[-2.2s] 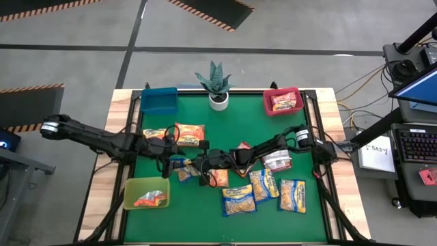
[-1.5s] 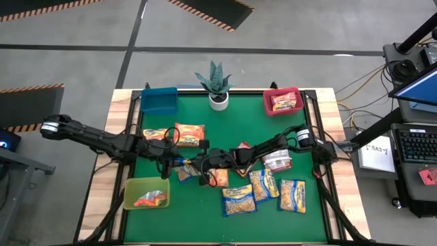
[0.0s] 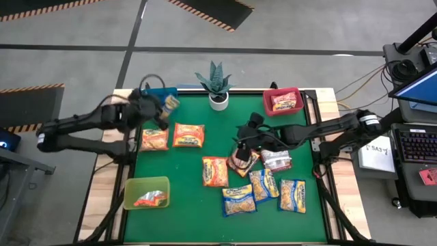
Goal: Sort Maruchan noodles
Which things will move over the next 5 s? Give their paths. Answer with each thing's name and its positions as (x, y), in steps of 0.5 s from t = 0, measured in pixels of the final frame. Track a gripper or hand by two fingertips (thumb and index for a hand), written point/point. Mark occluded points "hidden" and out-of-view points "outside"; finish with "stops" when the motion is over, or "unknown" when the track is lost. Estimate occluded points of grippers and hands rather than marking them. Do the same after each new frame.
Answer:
blue noodle packet: (169, 107) (165, 99) (163, 93) (167, 96) (168, 98) (167, 100) hidden (159, 96) stops
robot's left gripper: (165, 102)/(165, 102) (152, 85)/(152, 85) (162, 85)/(162, 85) (167, 89)/(167, 89) (174, 92)/(174, 92) (175, 93)/(180, 95) (173, 89)/(181, 92) (188, 111)/(192, 118) (191, 133)/(190, 144) (197, 134)/(197, 144) (197, 136)/(196, 147)
robot's right gripper: (233, 137)/(237, 128) (241, 126)/(246, 117) (242, 126)/(247, 117) (242, 126)/(247, 117) (242, 126)/(247, 117) (242, 126)/(247, 117) (242, 126)/(247, 117) (241, 133)/(245, 125) (243, 136)/(247, 129) (240, 132)/(244, 126) (241, 133)/(245, 127)

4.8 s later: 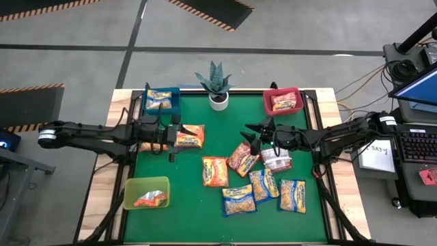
red noodle packet: (243, 159) (243, 159) (243, 159) (243, 159) (243, 159) (243, 159) (239, 155) (235, 139) stops
robot's left gripper: (197, 136)/(196, 146) (197, 133)/(196, 143) (197, 132)/(196, 143) (197, 132)/(196, 143) (197, 132)/(196, 143) (196, 132)/(196, 143) (197, 132)/(196, 143) (197, 132)/(196, 142) (197, 132)/(197, 142) (204, 135)/(204, 144) (219, 144)/(219, 153)
robot's right gripper: (240, 132)/(244, 126) (241, 132)/(245, 126) (235, 132)/(239, 126) (228, 105)/(230, 103) (229, 141)/(229, 141) (245, 165)/(245, 165) (243, 161)/(243, 161) (235, 141)/(235, 141) (246, 145)/(246, 144) (244, 145)/(244, 145) (249, 140)/(249, 140)

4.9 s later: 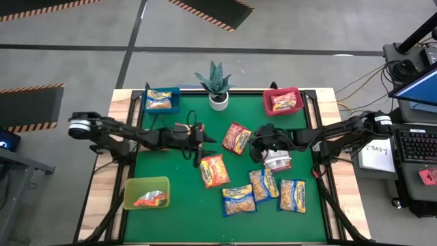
red noodle packet: (237, 138) (237, 138) (237, 138) (237, 138) (236, 138) (236, 138) (235, 138) (234, 138) (234, 139) (233, 137) (241, 124)
robot's left gripper: (217, 143)/(217, 152) (222, 145)/(222, 154) (222, 146)/(222, 155) (225, 145)/(225, 154) (226, 148)/(227, 150) (224, 144)/(224, 144) (224, 145)/(224, 145) (224, 145)/(224, 145) (224, 145)/(224, 145) (224, 144)/(224, 144) (213, 133)/(213, 133)
robot's right gripper: (248, 142)/(248, 142) (248, 139)/(249, 138) (246, 138)/(253, 134) (248, 134)/(257, 130) (248, 134)/(256, 131) (249, 132)/(257, 130) (244, 133)/(252, 131) (235, 135)/(242, 133) (234, 135)/(237, 134) (235, 134)/(236, 134) (239, 120)/(240, 120)

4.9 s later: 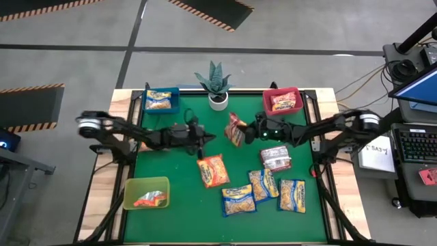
red noodle packet: (236, 130) (262, 99) (273, 90) (272, 94) (271, 98) stops
orange noodle packet: (188, 135) (188, 135) (188, 135) (188, 135) (188, 135) (188, 135) (188, 135) (189, 135) (189, 135) (207, 141) (212, 143)
robot's left gripper: (216, 136)/(216, 136) (202, 127)/(202, 127) (202, 123)/(202, 123) (202, 123)/(202, 123) (202, 124)/(202, 124) (202, 124)/(202, 124) (202, 126)/(202, 126) (201, 137)/(201, 137) (189, 137)/(189, 137) (211, 144)/(211, 144) (199, 145)/(199, 145)
robot's right gripper: (237, 125)/(237, 125) (267, 93)/(267, 93) (277, 90)/(277, 90) (270, 94)/(271, 94) (268, 100)/(269, 99) (262, 99)/(268, 97) (256, 102)/(263, 99) (245, 130)/(250, 124) (243, 132)/(248, 126) (242, 131)/(247, 126) (241, 136)/(247, 132)

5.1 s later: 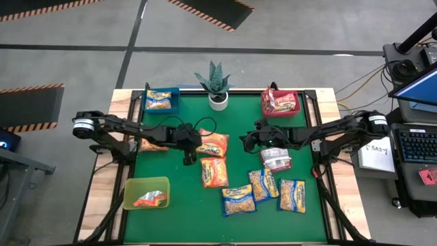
orange noodle packet: (212, 143) (210, 143) (209, 143) (208, 143) (207, 143) (202, 140) (192, 146) (176, 160) (161, 168) (153, 174) (151, 177)
robot's left gripper: (198, 146)/(198, 146) (197, 149)/(197, 149) (198, 149)/(198, 149) (198, 149)/(198, 149) (199, 148)/(199, 148) (192, 140)/(192, 140) (176, 128)/(176, 128) (166, 123)/(166, 123) (153, 119)/(153, 119) stops
robot's right gripper: (239, 137)/(246, 133) (226, 139)/(235, 135) (216, 141)/(224, 136) (204, 146)/(209, 141) (206, 144)/(207, 142) (203, 139)/(204, 137) (194, 145)/(195, 142) (177, 161)/(178, 158) (161, 168)/(161, 165) (153, 174)/(153, 171) (154, 176)/(155, 172)

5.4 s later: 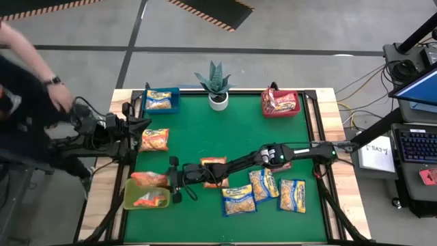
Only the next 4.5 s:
human hand: (59, 110)/(68, 112) (55, 178)/(63, 177) (53, 219)/(60, 215) outside outside outside outside outside outside outside
robot's left gripper: (152, 120)/(152, 120) (152, 120)/(152, 120) (154, 121)/(154, 121) (159, 122)/(159, 122) (165, 125)/(165, 125) (177, 127)/(177, 127) (189, 130)/(189, 130) (196, 133)/(196, 133) (198, 122)/(198, 122) (201, 92)/(201, 92)
robot's right gripper: (155, 186)/(155, 179) (157, 188)/(157, 183) (159, 194)/(158, 190) (176, 179)/(175, 176) (190, 169)/(190, 168) (197, 148)/(197, 146) (213, 129)/(213, 128) (222, 126)/(222, 125) (222, 115)/(222, 114) (225, 111)/(226, 110)

